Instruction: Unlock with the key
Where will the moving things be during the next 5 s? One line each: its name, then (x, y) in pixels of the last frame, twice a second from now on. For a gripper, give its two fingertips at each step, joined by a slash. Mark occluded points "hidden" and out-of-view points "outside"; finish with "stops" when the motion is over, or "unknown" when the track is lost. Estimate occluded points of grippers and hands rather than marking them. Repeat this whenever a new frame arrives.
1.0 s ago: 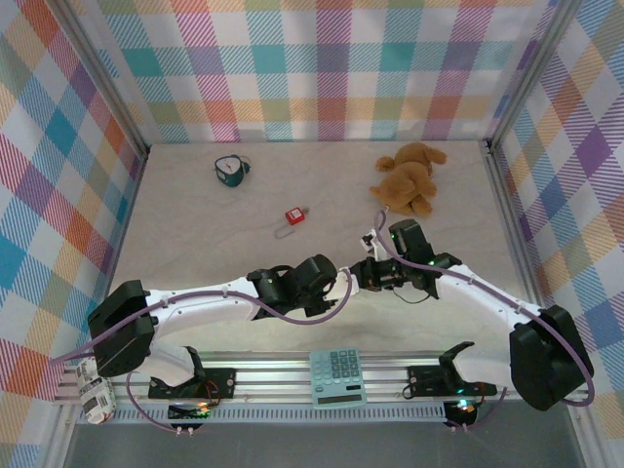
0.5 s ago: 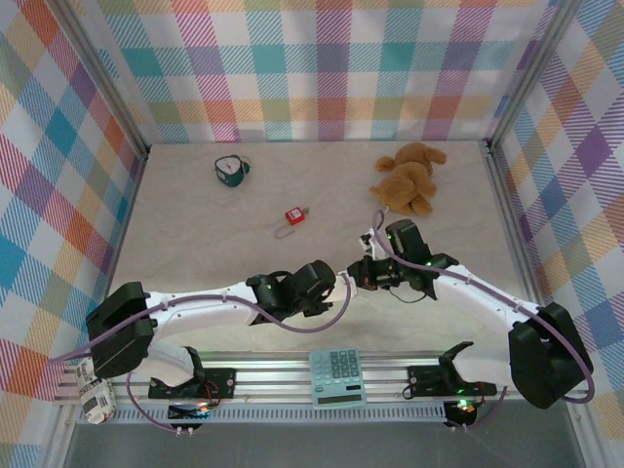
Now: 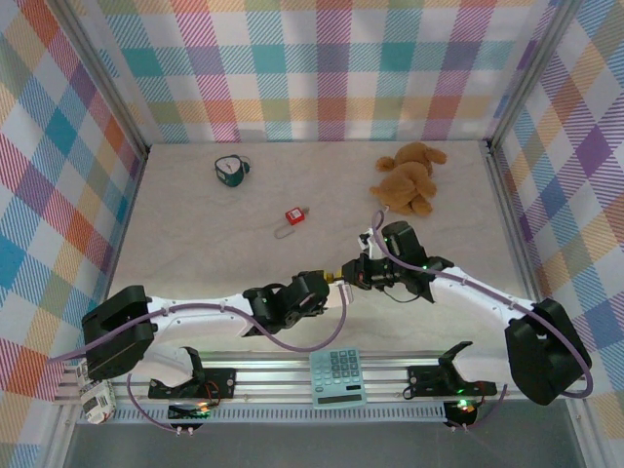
brass padlock with key: (330, 277) (330, 276) hidden hidden hidden hidden (337, 277) (335, 267) (333, 258) (327, 247) (323, 245)
robot's left gripper: (325, 277)/(327, 283) (325, 274)/(327, 280) (332, 279)/(334, 286) (337, 285)/(339, 292) (339, 284)/(342, 291) (339, 283)/(341, 290) (307, 255)/(321, 274) (312, 255)/(327, 273) (305, 242)/(320, 254) (282, 242)/(303, 255) (266, 236)/(291, 245)
robot's right gripper: (336, 278)/(337, 279) (336, 276)/(338, 277) (341, 278)/(350, 280) (346, 279)/(355, 280) (341, 283)/(348, 284) (344, 283)/(346, 284) (345, 274)/(347, 274) (341, 268)/(343, 268) (342, 262)/(343, 262) (341, 246)/(342, 246) (330, 241)/(331, 242)

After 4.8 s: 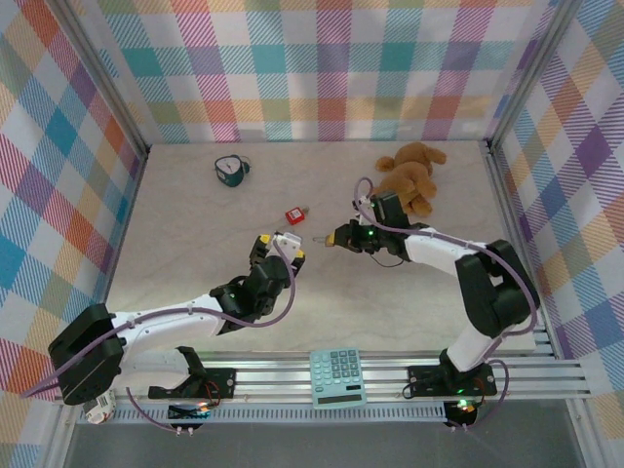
brass padlock with key: (324, 240) (321, 252) (324, 260) stops
robot's left gripper: (270, 237)/(294, 248) (265, 235)/(290, 244) (265, 235)/(290, 244) (263, 236)/(290, 246) (243, 228)/(282, 237) (243, 227)/(283, 236) (211, 233)/(248, 240) (197, 243)/(231, 243) (192, 230)/(226, 226) stops
robot's right gripper: (332, 239)/(334, 240) (329, 251)/(330, 252) (330, 263)/(331, 263) (330, 261)/(339, 264) (341, 236)/(367, 242) (362, 201)/(395, 196) (389, 240)/(423, 229) (408, 238)/(441, 235) (412, 221)/(444, 220) stops

